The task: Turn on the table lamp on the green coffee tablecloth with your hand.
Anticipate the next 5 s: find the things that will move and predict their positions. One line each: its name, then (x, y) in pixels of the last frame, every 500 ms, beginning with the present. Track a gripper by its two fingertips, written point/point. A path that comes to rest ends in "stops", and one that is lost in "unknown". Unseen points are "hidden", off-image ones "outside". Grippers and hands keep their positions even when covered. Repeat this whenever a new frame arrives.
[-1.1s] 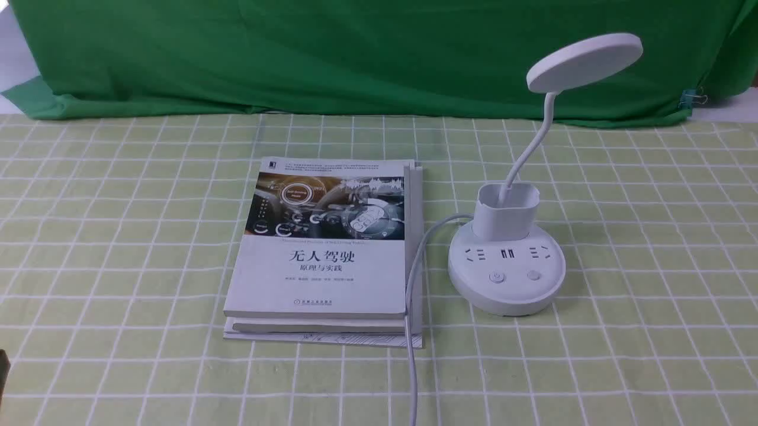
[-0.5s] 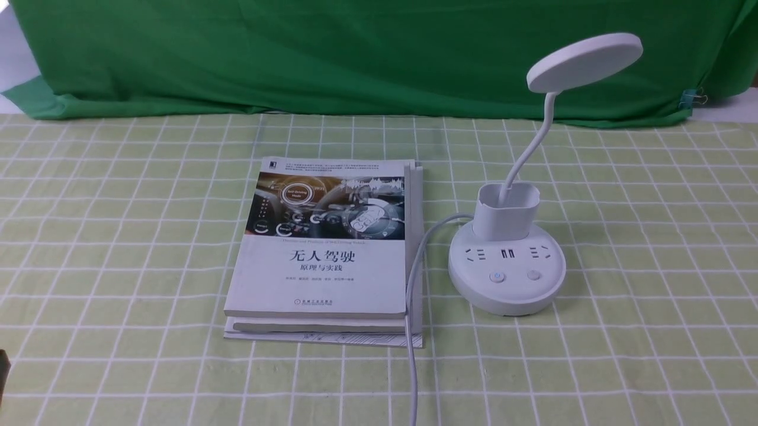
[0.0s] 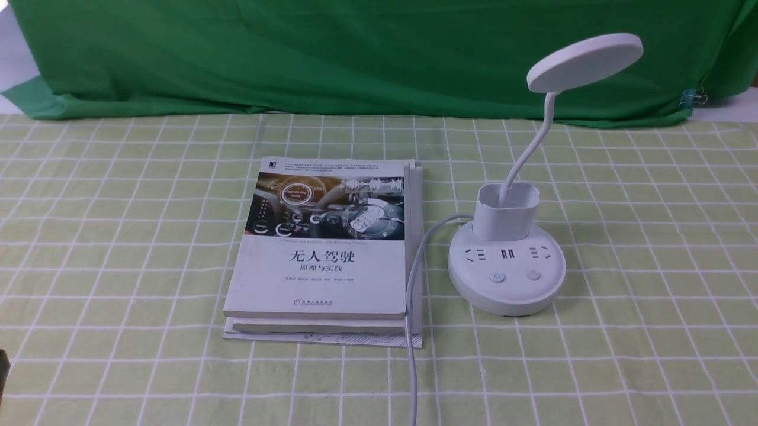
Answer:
robot's right gripper: outside outside (720, 314)/(724, 314) (550, 276)/(552, 275) (533, 263)/(536, 262) (532, 269)/(535, 268) (567, 287)/(570, 286) (651, 298)/(656, 297) outside outside outside

